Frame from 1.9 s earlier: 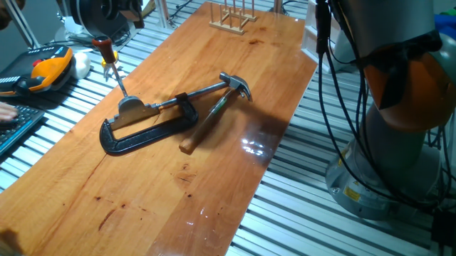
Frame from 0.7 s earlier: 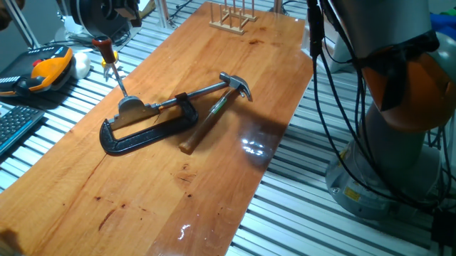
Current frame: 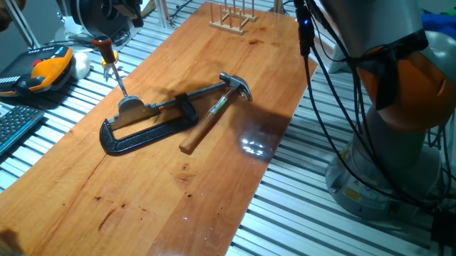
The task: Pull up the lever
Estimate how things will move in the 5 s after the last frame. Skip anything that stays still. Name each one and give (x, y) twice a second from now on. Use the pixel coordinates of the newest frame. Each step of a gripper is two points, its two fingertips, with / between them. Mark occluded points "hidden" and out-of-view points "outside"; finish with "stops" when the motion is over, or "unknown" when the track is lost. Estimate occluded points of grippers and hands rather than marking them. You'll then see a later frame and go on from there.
robot gripper: (140, 27)/(124, 16) (141, 30)/(125, 19) (143, 38)/(127, 28) (143, 44)/(127, 33) (144, 50)/(127, 38) (144, 54)/(127, 41) stops

